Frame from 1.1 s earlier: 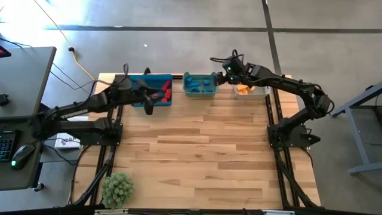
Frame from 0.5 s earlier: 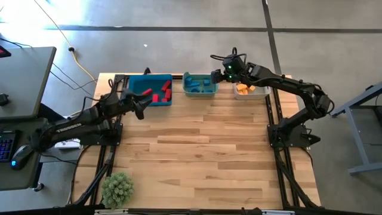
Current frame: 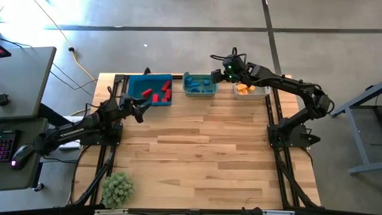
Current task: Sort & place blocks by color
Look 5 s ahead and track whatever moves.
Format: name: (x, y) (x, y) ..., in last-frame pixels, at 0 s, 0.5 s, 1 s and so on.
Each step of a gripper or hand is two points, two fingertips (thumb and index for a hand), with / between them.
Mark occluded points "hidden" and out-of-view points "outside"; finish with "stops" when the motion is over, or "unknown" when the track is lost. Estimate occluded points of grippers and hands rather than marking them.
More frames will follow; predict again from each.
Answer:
robot's right gripper: (215, 73)/(223, 71) (214, 74)/(222, 71) (228, 79)/(236, 73) (240, 103)/(244, 95) (248, 125)/(247, 115) (248, 133)/(245, 124) (241, 133)/(239, 124) stops

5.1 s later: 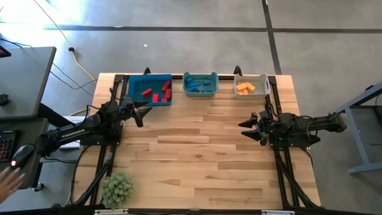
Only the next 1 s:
human hand: (1, 172)/(9, 167) (6, 165)/(16, 159) (10, 160)/(21, 152)

